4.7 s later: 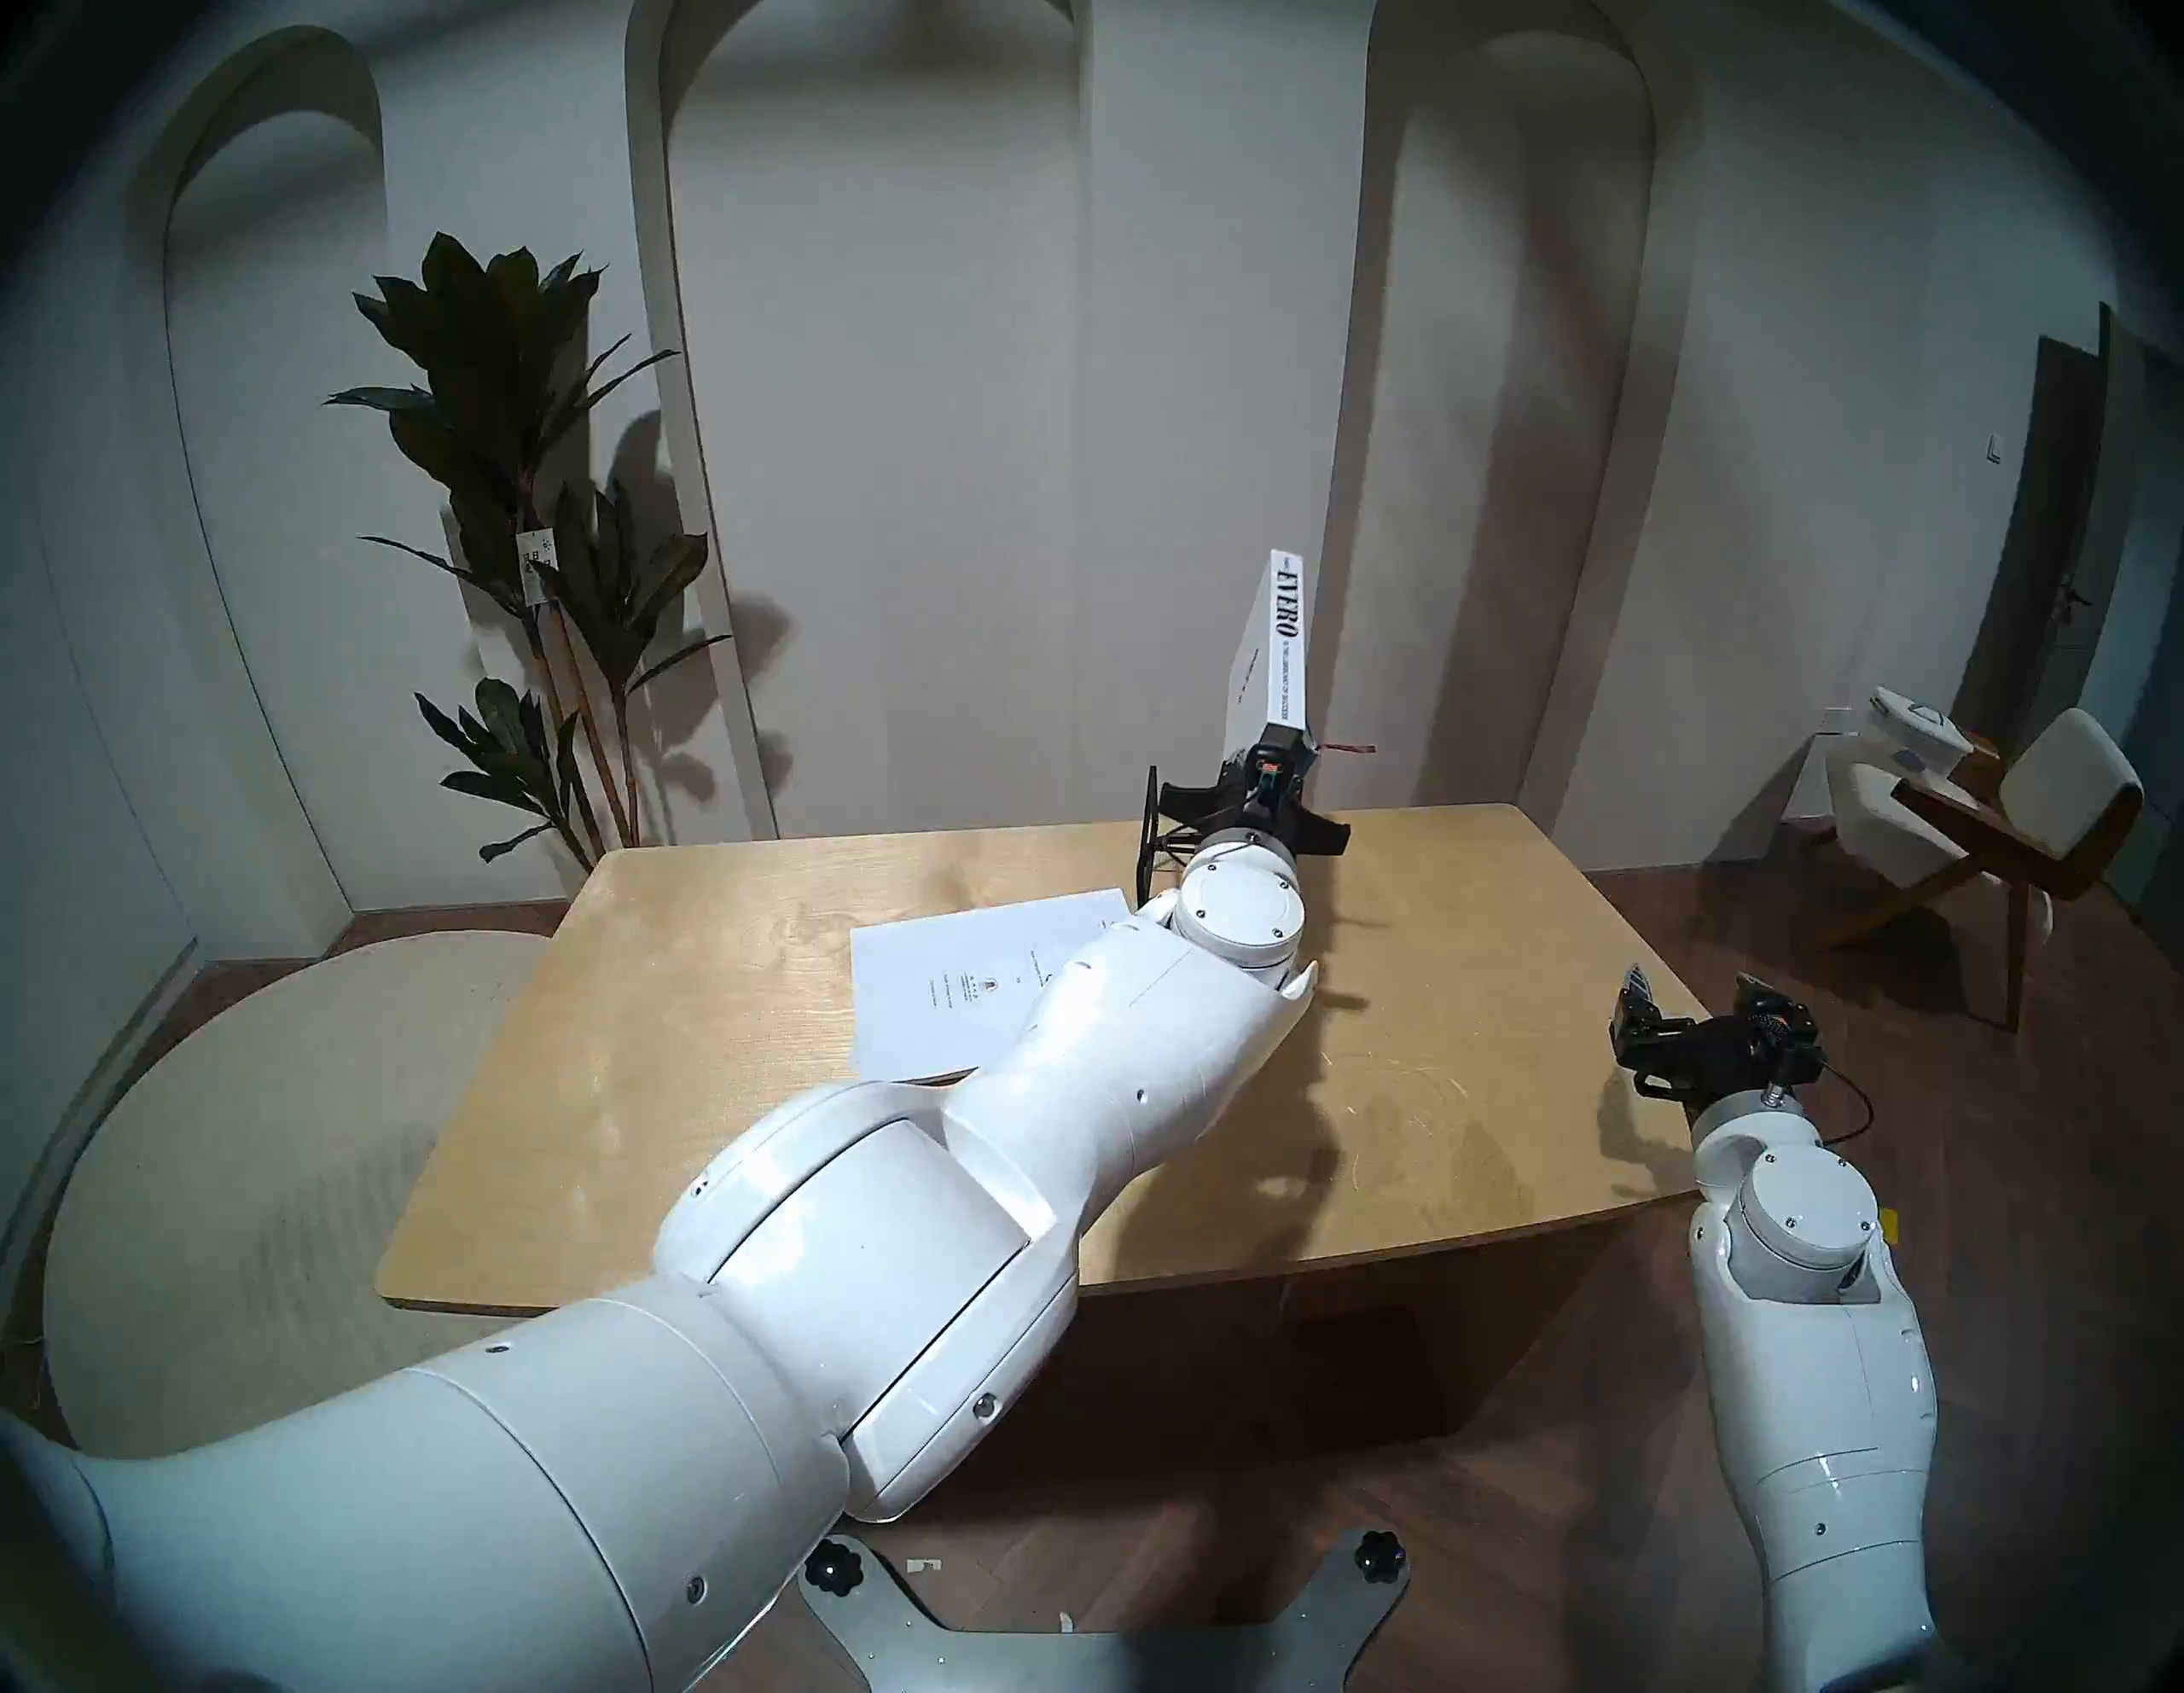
white EVERO book: (1266, 686) (1208, 642) (1149, 598) (1089, 576) (1025, 640) (1034, 673) (1092, 686) (1070, 769) (1045, 832) (1018, 882) (994, 924)
robot's left gripper: (1241, 752)/(1264, 757) (1207, 665)/(1231, 672) (1167, 620)/(1191, 629) (1030, 670)/(1051, 680) (925, 739)/(942, 750) (952, 773)/(964, 784) (967, 754)/(972, 765) (949, 803)/(947, 818) (929, 857)/(922, 874) (881, 913)/(873, 931) (903, 934)/(892, 951)

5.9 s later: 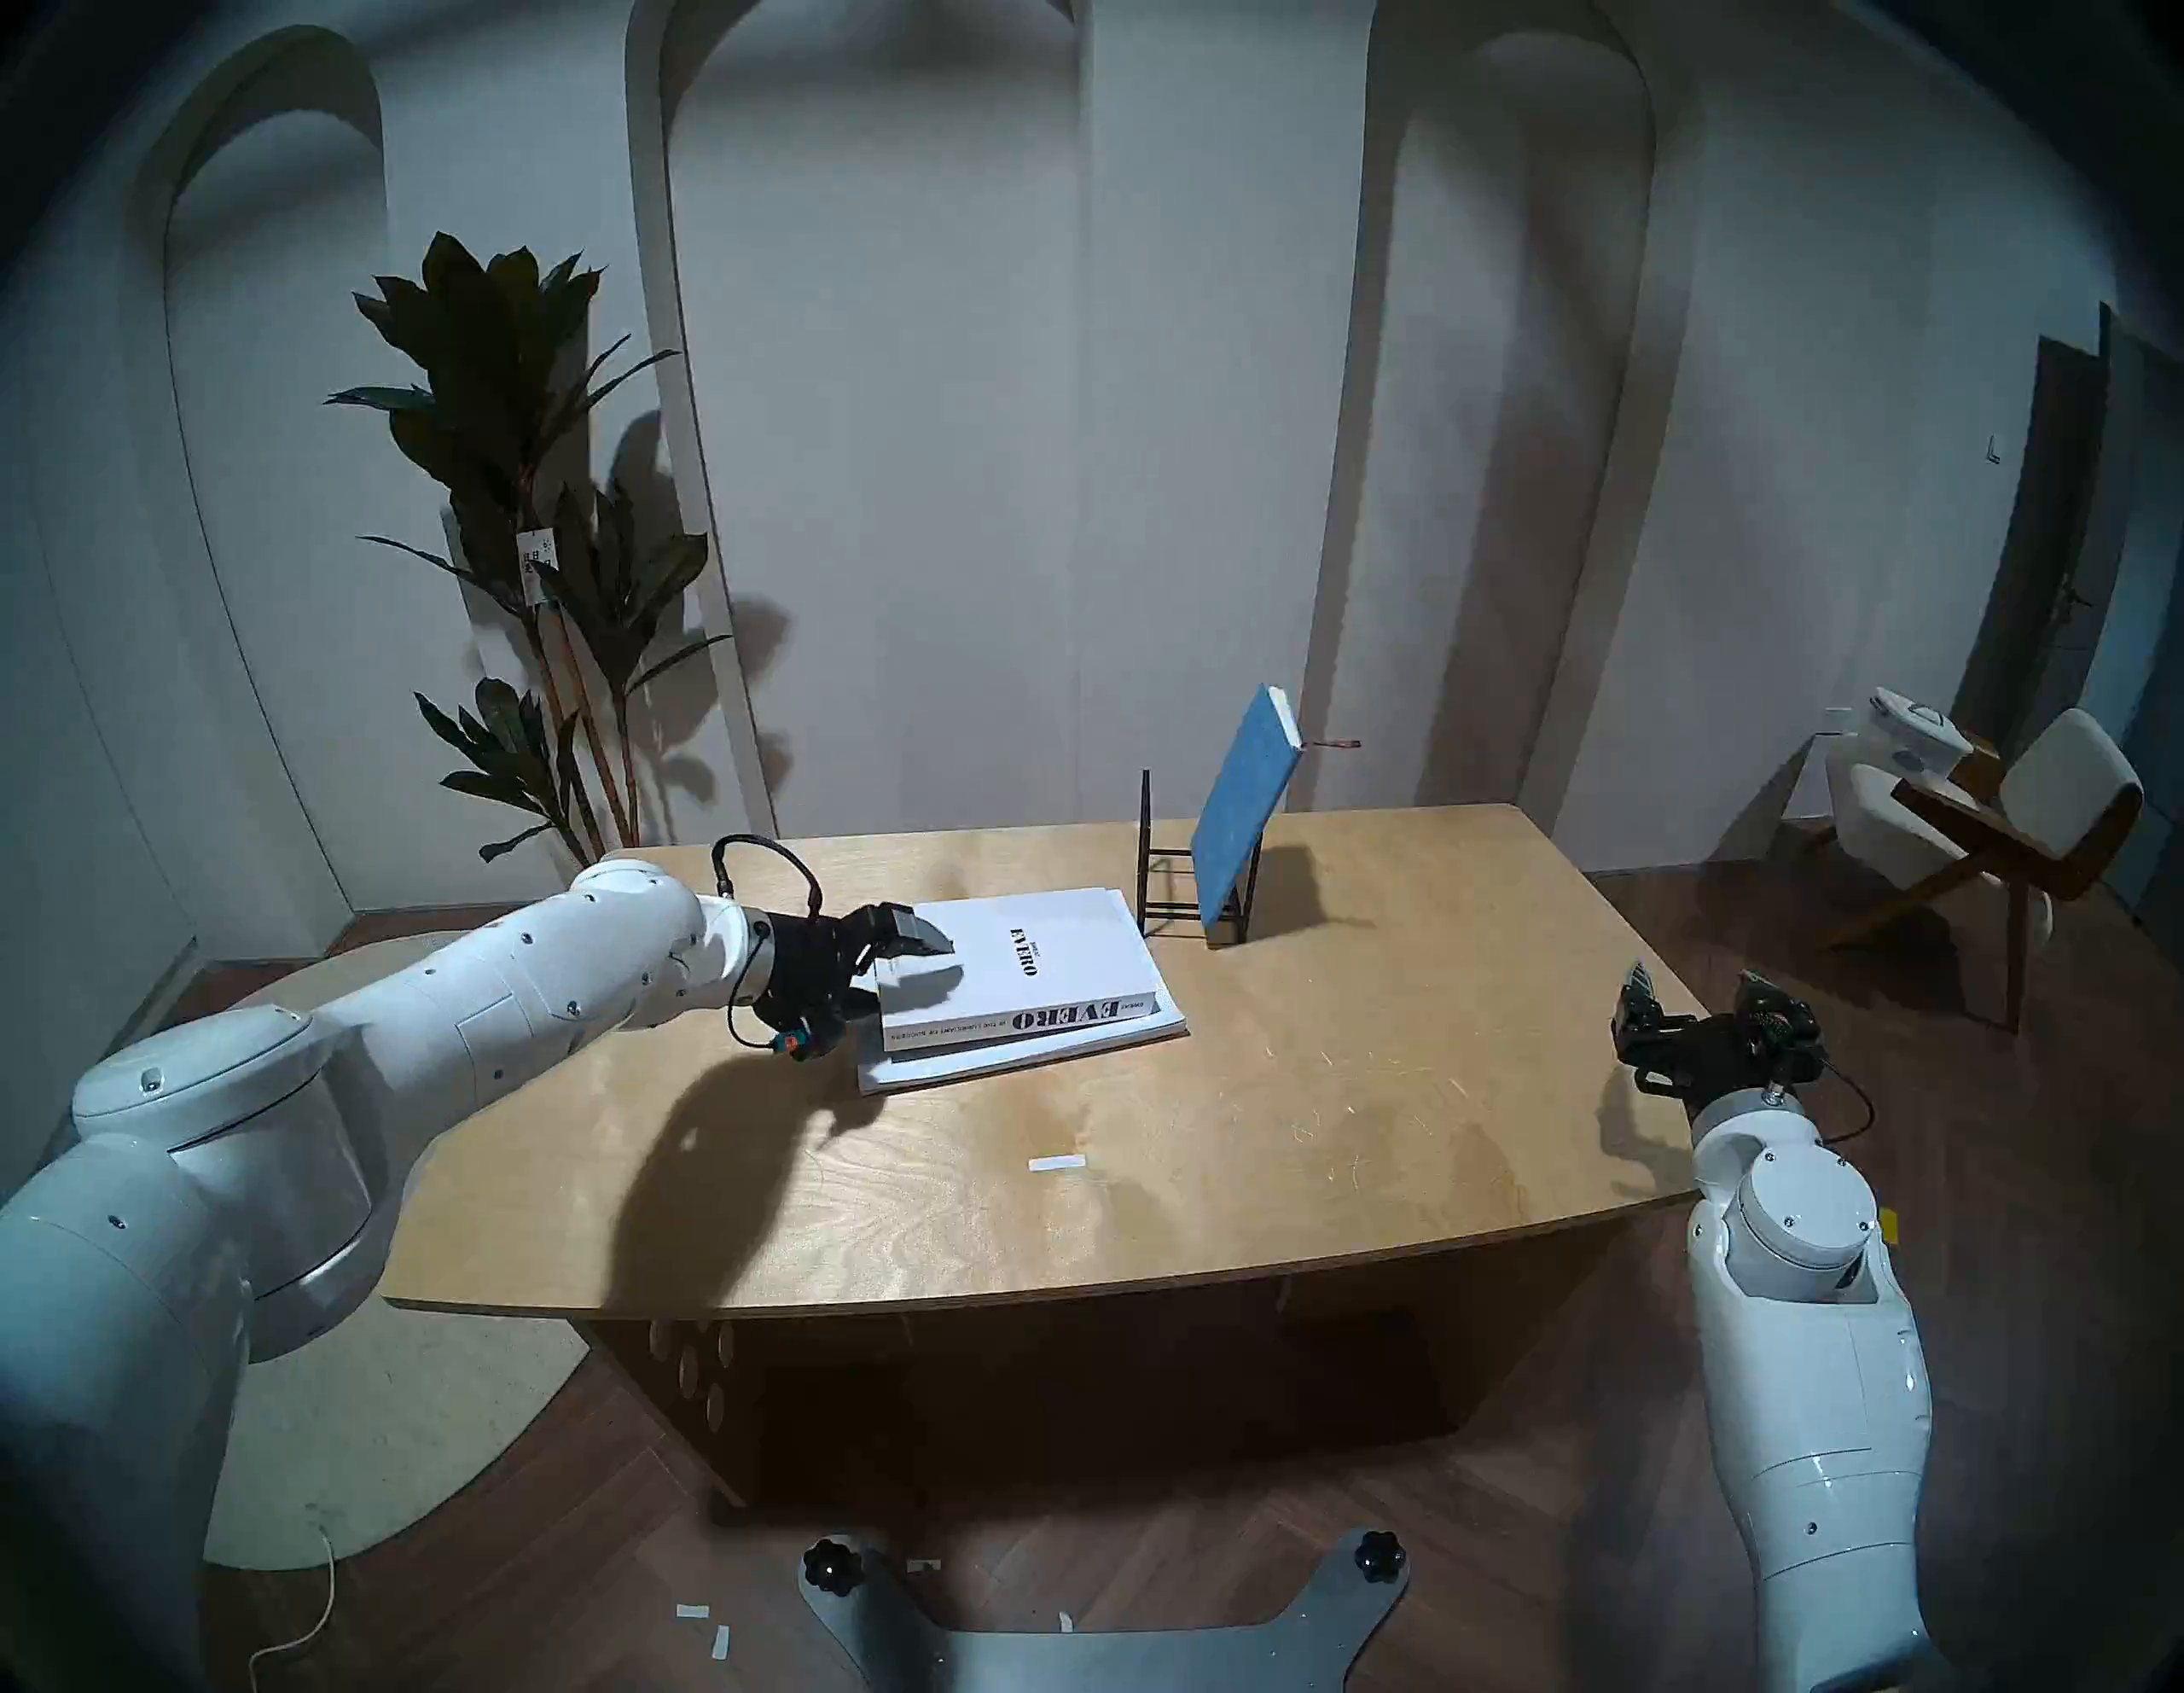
robot's left gripper: (914, 979)/(902, 989) (908, 946)/(848, 959) (944, 807)/(897, 836) (856, 662)/(853, 728) (772, 632)/(820, 704) (709, 634)/(789, 693) (640, 651)/(719, 710) (556, 665)/(628, 727) (517, 678)/(591, 737) stops
robot's right gripper: (1725, 964)/(1627, 955) (1725, 965)/(1627, 956) (1725, 965)/(1627, 957) (1699, 957)/(1602, 950) (1575, 862)/(1476, 866) (1481, 813)/(1385, 826) (1449, 780)/(1354, 797) (1405, 776)/(1313, 798) (1344, 767)/(1256, 794) (1324, 759)/(1239, 783) (1317, 761)/(1234, 785)

